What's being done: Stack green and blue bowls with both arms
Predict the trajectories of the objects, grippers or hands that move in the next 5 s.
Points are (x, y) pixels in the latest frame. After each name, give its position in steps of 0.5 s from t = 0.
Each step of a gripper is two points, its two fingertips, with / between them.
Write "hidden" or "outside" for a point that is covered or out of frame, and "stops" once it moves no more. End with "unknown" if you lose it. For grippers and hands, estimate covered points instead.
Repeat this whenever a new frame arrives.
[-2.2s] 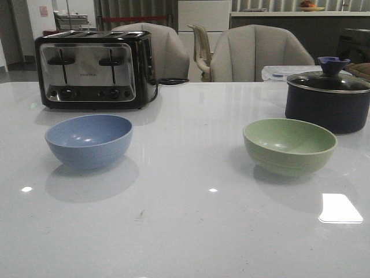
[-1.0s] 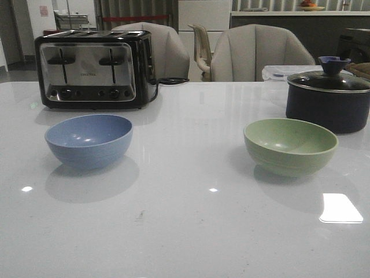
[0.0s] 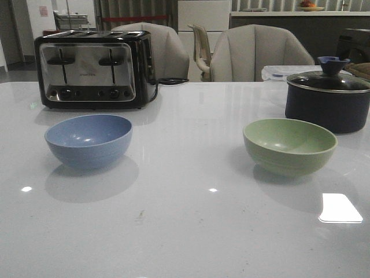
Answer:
green bowl: (290, 147) (290, 147) (290, 147) (290, 147) (259, 145) (224, 152) (209, 181) (209, 187) stops
robot's left gripper: outside outside outside outside outside outside outside outside outside outside (32, 111)/(65, 117)
robot's right gripper: outside outside (333, 125)/outside (306, 147)/(333, 149) (311, 137)/(322, 138) (244, 153)/(256, 151) (233, 168)/(250, 165) (240, 134)/(261, 131) outside outside outside

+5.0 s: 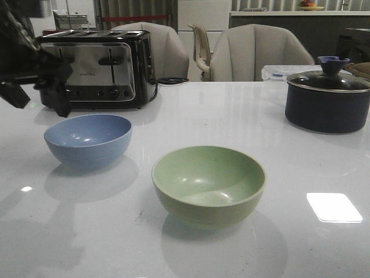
blue bowl: (88, 141) (88, 141) (94, 141) (135, 140) (177, 139) (205, 147) (207, 167) stops
robot's left gripper: (29, 108)/(62, 114) (58, 143)/(83, 149) (64, 140)/(72, 142) (59, 58)/(67, 58) (140, 75)/(147, 74) (177, 147)/(185, 148) (165, 141)/(196, 147) (109, 13)/(142, 12) outside outside outside

